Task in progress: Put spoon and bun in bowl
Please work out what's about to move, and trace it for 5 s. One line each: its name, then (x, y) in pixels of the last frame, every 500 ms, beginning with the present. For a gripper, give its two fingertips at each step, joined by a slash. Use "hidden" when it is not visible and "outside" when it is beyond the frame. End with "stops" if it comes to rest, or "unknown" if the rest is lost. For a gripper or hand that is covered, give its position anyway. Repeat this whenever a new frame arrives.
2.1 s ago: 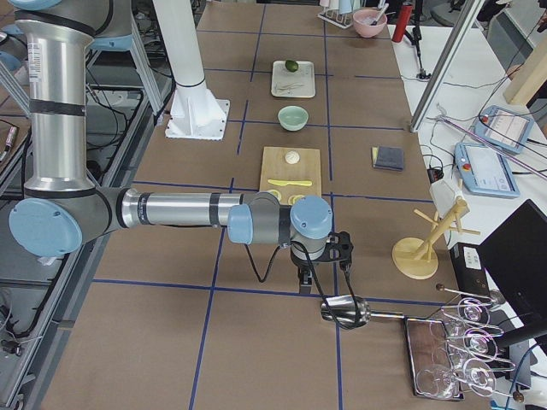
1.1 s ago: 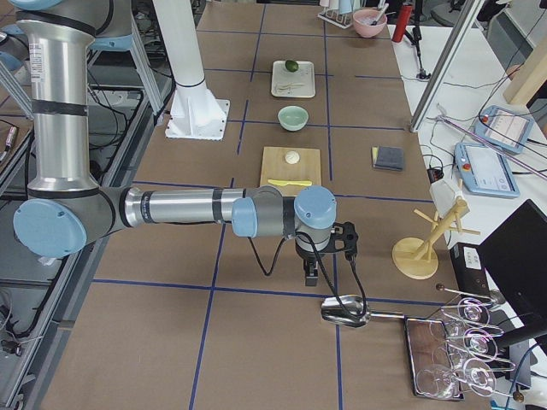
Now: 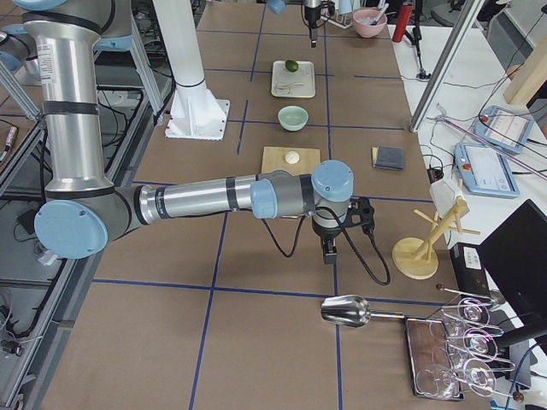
white spoon: (289, 86) (289, 86) (289, 86) (289, 86) (289, 86) (289, 86) (292, 90) (294, 94) (297, 97) hidden hidden
right gripper: (330, 264)/(330, 259) (330, 254)/(330, 249) (330, 244)/(330, 240) (330, 238)/(330, 233) (330, 234)/(330, 230) (330, 231)/(330, 226) (325, 211)/(325, 207) (320, 192)/(320, 188) (314, 172)/(314, 169) (306, 168)/(306, 164) (298, 165)/(299, 159)
left gripper: (314, 48)/(314, 45) (306, 64)/(306, 61) (299, 81)/(299, 78) (296, 88)/(296, 85) (295, 87)/(295, 84) (295, 86)/(295, 84) (298, 90)/(298, 88) (301, 93)/(302, 91) (304, 97)/(305, 95) (302, 103)/(304, 101) (303, 99)/(308, 99)

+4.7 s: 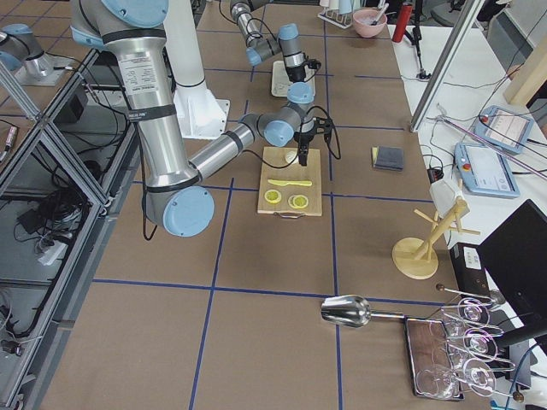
round white bun: (292, 157) (292, 157) (292, 157) (292, 156) (295, 143) (299, 124) (300, 116) (297, 120) stops
right gripper: (303, 167)/(303, 162) (296, 163)/(296, 158) (292, 161)/(293, 155) (290, 159)/(292, 154) (293, 145)/(295, 140) (298, 125)/(300, 120) (299, 114)/(301, 109) (297, 113)/(298, 108) (296, 112)/(296, 107) (304, 116)/(305, 112) (318, 130)/(320, 127)
left gripper: (302, 105)/(303, 103) (304, 96)/(311, 97) (308, 80)/(317, 82) (315, 60)/(323, 62) (320, 43)/(327, 45) (324, 27)/(329, 29) (327, 19)/(331, 20) outside outside outside outside

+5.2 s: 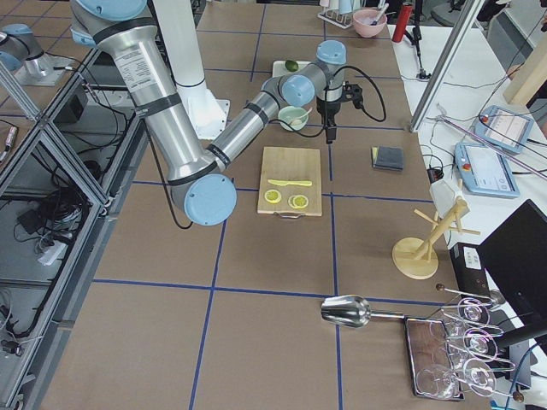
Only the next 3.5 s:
right gripper: (329, 144)/(332, 141) (336, 201)/(340, 198) (342, 257)/(348, 255) (342, 289)/(347, 286) (334, 299)/(337, 295) (327, 309)/(327, 303) stops

